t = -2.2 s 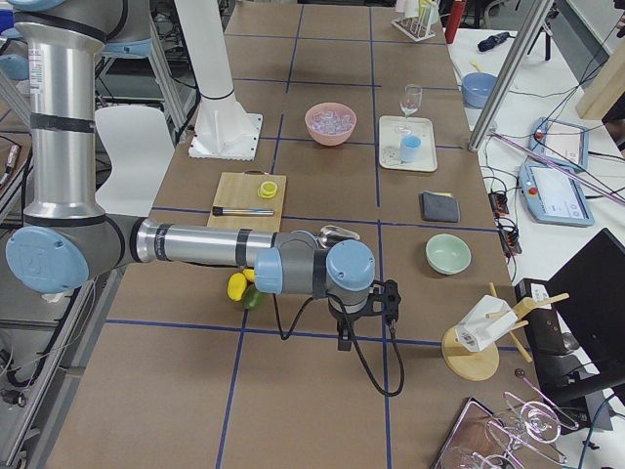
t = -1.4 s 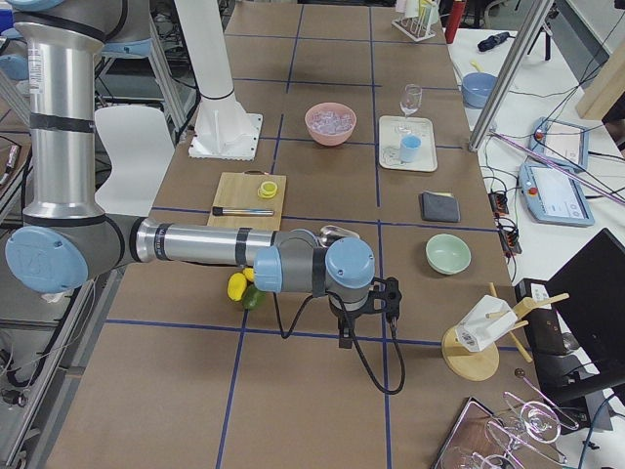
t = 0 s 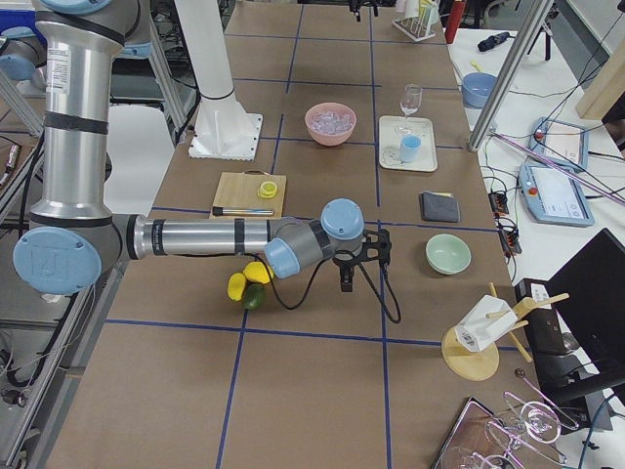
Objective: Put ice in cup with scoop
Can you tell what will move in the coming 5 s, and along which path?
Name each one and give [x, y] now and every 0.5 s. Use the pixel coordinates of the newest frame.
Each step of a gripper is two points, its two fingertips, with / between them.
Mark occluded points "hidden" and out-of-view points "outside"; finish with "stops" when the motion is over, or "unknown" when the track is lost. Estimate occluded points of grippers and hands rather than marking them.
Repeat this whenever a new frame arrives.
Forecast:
metal scoop: hidden hidden hidden [335, 239] [336, 237] [338, 235] [353, 211] [373, 181] [382, 150] [381, 118] [366, 119]
robot's left gripper: [374, 21]/[358, 26] [369, 35]/[351, 37] [367, 37]/[349, 39] [367, 37]/[349, 40] [367, 37]/[349, 40] [367, 37]/[349, 40] [368, 37]/[349, 39] [368, 36]/[350, 39] [367, 36]/[349, 38] [368, 37]/[349, 39] [366, 45]/[347, 46]
robot's right gripper: [346, 251]/[346, 281] [334, 230]/[330, 256] [315, 216]/[311, 239] [307, 222]/[304, 244] [306, 227]/[303, 243] [304, 233]/[304, 238] [321, 212]/[320, 217] [343, 185]/[344, 191] [355, 156]/[357, 161] [357, 132]/[360, 135] [348, 139]/[354, 141]

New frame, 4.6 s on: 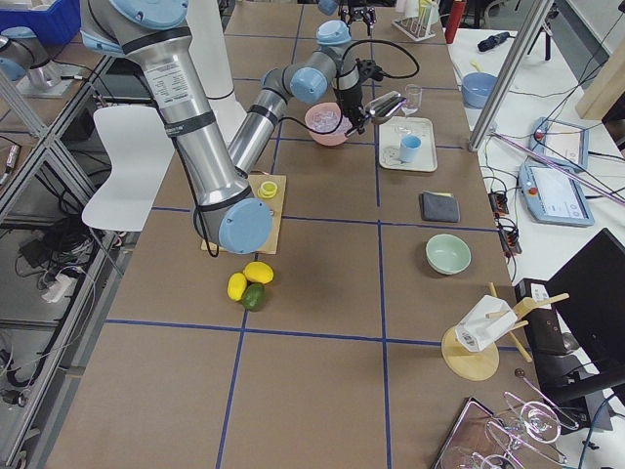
metal scoop: [381, 109] [361, 122] [341, 128] [330, 126] [331, 122] [333, 121] [336, 119] [339, 118] [335, 120] stops
robot's left gripper: [368, 37]/[349, 39] [363, 51]/[344, 52] [352, 75]/[332, 75] [338, 93]/[318, 93] [334, 103]/[314, 101] [331, 107]/[311, 105] stops
robot's right gripper: [357, 130]/[361, 133] [343, 141]/[348, 142] [325, 148]/[331, 150] [323, 147]/[329, 148] [328, 140]/[334, 140] [331, 133]/[338, 133] [333, 128]/[339, 128] [337, 125]/[343, 125] [333, 123]/[339, 123] stops

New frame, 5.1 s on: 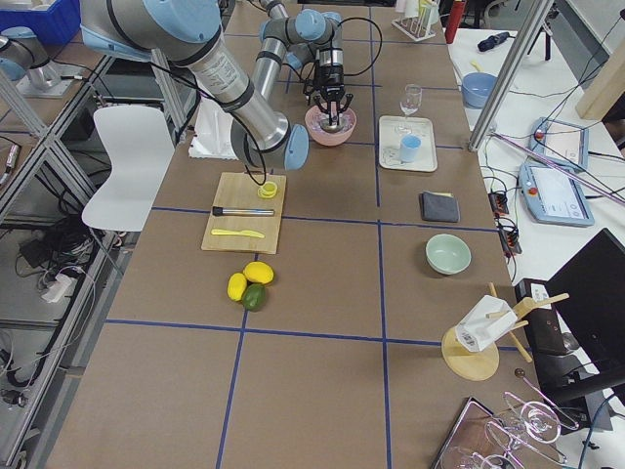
robot's right gripper: [331, 126]/[337, 126] [332, 127]/[337, 127] [332, 127]/[338, 127] [333, 127]/[338, 127] [333, 130]/[339, 129] [332, 130]/[338, 130] [331, 131]/[337, 131] [332, 136]/[338, 136] [333, 141]/[338, 141] [332, 149]/[337, 148] [333, 150]/[338, 149]

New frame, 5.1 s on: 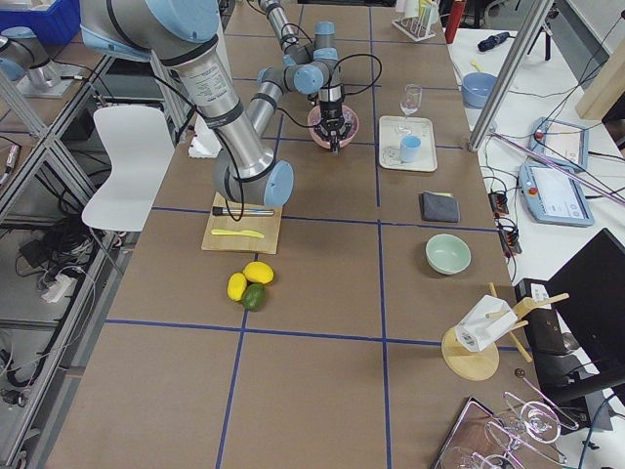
metal scoop: [333, 128] [333, 129] [334, 130] [338, 128] [345, 127] [355, 128] [365, 129] [376, 130] [386, 131] [393, 131] [392, 128]
robot's left gripper: [336, 112]/[316, 112] [336, 111]/[316, 112] [337, 111]/[317, 112] [337, 111]/[317, 112] [338, 111]/[317, 112] [346, 103]/[326, 105] [356, 84]/[336, 87] [368, 57]/[349, 61] [383, 25]/[367, 33] [384, 19]/[370, 27] [383, 19]/[369, 28]
robot's right gripper: [333, 150]/[338, 150] [333, 151]/[339, 151] [333, 150]/[339, 150] [334, 150]/[340, 150] [340, 146]/[345, 146] [346, 141]/[352, 143] [349, 147]/[353, 150] [351, 146]/[355, 149] [363, 135]/[366, 139] stops

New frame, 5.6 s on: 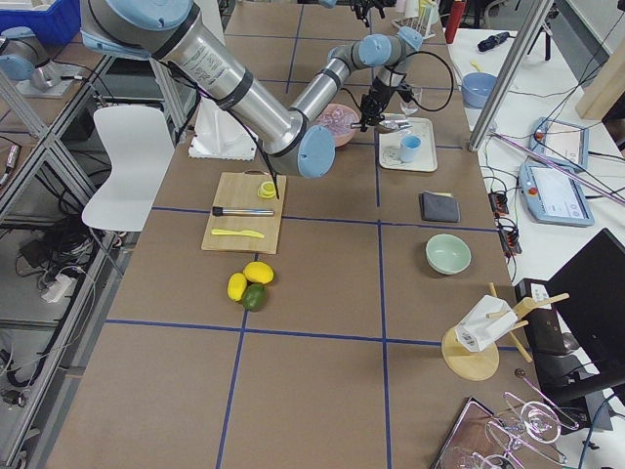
metal scoop: [391, 124] [391, 123] [391, 125] [392, 127] [393, 129] [392, 133] [391, 136] [390, 141] [393, 168] [397, 193] [402, 217]
robot's right gripper: [359, 127]/[361, 130] [362, 125]/[365, 128] [363, 130]/[366, 133] [364, 131]/[368, 133] [369, 130]/[373, 132] [370, 130]/[375, 131] [371, 131]/[376, 132] [366, 148]/[371, 150] [362, 174]/[367, 177] [361, 200]/[365, 203] [370, 226]/[373, 231]

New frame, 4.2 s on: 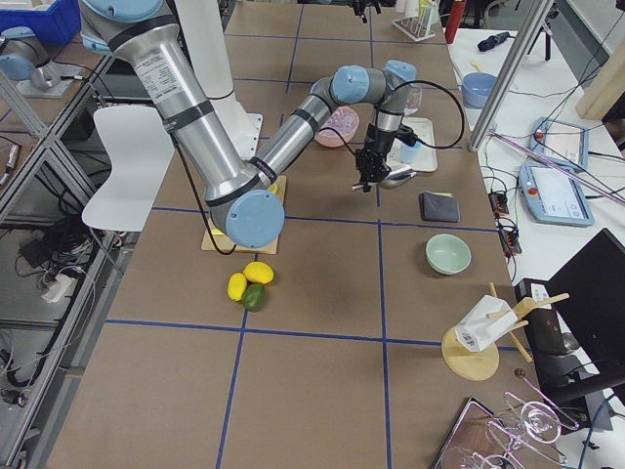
metal scoop: [394, 178] [399, 202] [404, 226] [399, 242] [385, 237] [370, 232] [355, 232] [342, 232] [337, 236] [333, 239] [332, 240]
robot's left gripper: [378, 15]/[365, 24] [375, 16]/[363, 24] [375, 11]/[365, 20] [375, 4]/[366, 13] outside/[366, 5] outside/[368, 2] outside stops
robot's right gripper: [361, 186]/[365, 190] [364, 208]/[367, 212] [368, 236]/[370, 241] [358, 247]/[359, 253] [349, 245]/[349, 251] [335, 231]/[335, 236] [318, 226]/[317, 231] [308, 229]/[308, 234] [300, 236]/[300, 241] [300, 234]/[300, 241] [311, 217]/[309, 238]

